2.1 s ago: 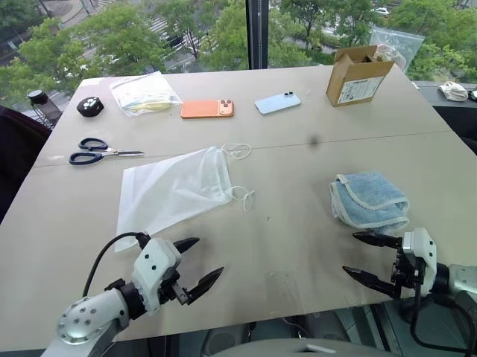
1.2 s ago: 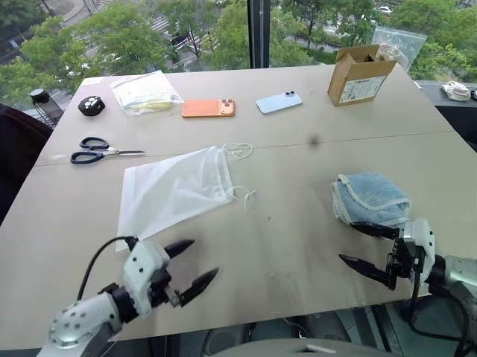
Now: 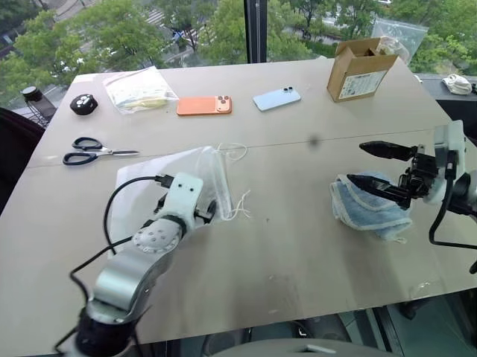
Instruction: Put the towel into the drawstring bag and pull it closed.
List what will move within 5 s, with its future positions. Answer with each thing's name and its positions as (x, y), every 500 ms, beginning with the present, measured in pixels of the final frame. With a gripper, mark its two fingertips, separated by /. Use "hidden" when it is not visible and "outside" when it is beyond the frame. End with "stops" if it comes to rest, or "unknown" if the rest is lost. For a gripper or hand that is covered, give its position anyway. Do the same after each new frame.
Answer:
white drawstring bag: (167, 193) (144, 189) (141, 189) (145, 187) (145, 188) (146, 193) (146, 193) (146, 187) (153, 154) (195, 138) (207, 141)
left gripper: (170, 192)/(215, 201) (160, 160)/(183, 190) (151, 164)/(191, 181) (142, 207)/(187, 213) (151, 206)/(193, 213) (148, 212)/(192, 214) (154, 214)/(191, 217) (173, 210)/(181, 212) (158, 167)/(163, 168) (180, 129)/(185, 130) (189, 134)/(194, 135)
right gripper: (359, 146)/(347, 176) (357, 144)/(343, 173) (357, 144)/(343, 173) (359, 144)/(344, 173) (358, 142)/(344, 171) (356, 149)/(344, 180) (347, 173)/(343, 210) (347, 169)/(341, 205) (356, 162)/(344, 194) (375, 170)/(357, 195) (376, 190)/(360, 207)

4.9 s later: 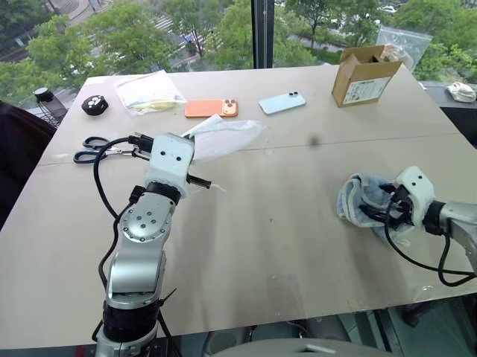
white drawstring bag: (206, 142) (210, 139) (213, 140) (218, 142) (212, 146) (202, 111) (203, 78) (233, 97) (231, 157) (220, 147) (226, 150)
blue towel: (374, 206) (377, 209) (335, 196) (276, 146) (278, 184) (265, 154) (268, 126) (283, 120) (268, 165) (256, 155) (258, 156)
left gripper: (189, 135)/(194, 136) (190, 130)/(195, 132) (202, 130)/(206, 132) (230, 132)/(234, 133) (240, 138)/(244, 139) (251, 151)/(255, 154) (257, 150)/(261, 153) (271, 155)/(275, 157) (259, 131)/(262, 133) (243, 125)/(246, 127) (240, 133)/(243, 135)
right gripper: (377, 187)/(359, 207) (371, 204)/(368, 207) (335, 190)/(332, 193) (280, 140)/(277, 143) (278, 177)/(275, 180) (263, 149)/(260, 152) (262, 119)/(259, 123) (282, 109)/(277, 113) (281, 143)/(277, 146) (326, 155)/(305, 167) (307, 141)/(287, 152)

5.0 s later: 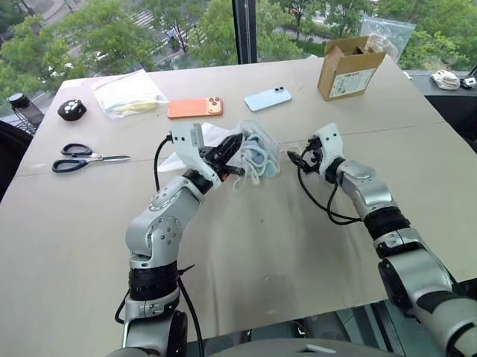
white drawstring bag: (226, 150) (221, 150) (224, 146) (226, 140) (230, 138) (227, 140) (240, 128) (261, 127) (283, 125) (290, 128) (293, 130)
blue towel: (258, 156) (255, 156) (257, 151) (260, 145) (265, 143) (260, 145) (271, 124) (279, 129) (287, 134) (291, 138) (291, 143)
left gripper: (240, 133)/(243, 135) (238, 133)/(241, 135) (239, 121)/(242, 123) (239, 107)/(242, 109) (243, 100)/(246, 103) (240, 104)/(243, 106) (240, 103)/(243, 105) (231, 105)/(239, 109) (221, 108)/(236, 113) (223, 119)/(239, 126) (224, 115)/(240, 120)
right gripper: (307, 141)/(287, 152) (297, 141)/(291, 148) (300, 142)/(290, 154) (305, 144)/(290, 161) (297, 146)/(288, 158) (303, 118)/(300, 120) (332, 67)/(327, 70) (339, 39)/(334, 42) (347, 12)/(341, 14) (339, 2)/(334, 4) (332, 0)/(326, 1)

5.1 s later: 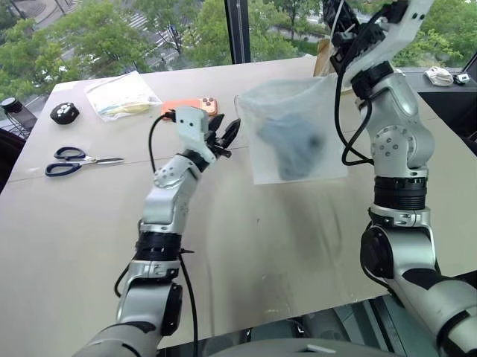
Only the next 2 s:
white drawstring bag: (294, 131) (287, 125) (253, 89) (257, 108) (266, 151)
blue towel: (291, 144) (284, 140) (249, 110) (257, 118) (268, 152)
left gripper: (224, 114)/(241, 119) (217, 97)/(226, 100) (125, 58)/(130, 58) (147, 58)/(152, 59) (189, 80)/(193, 82)
right gripper: (330, 0)/(325, 0) (342, 3)/(337, 6) (408, 9)/(403, 12) (377, 46)/(372, 49) (333, 86)/(329, 90)

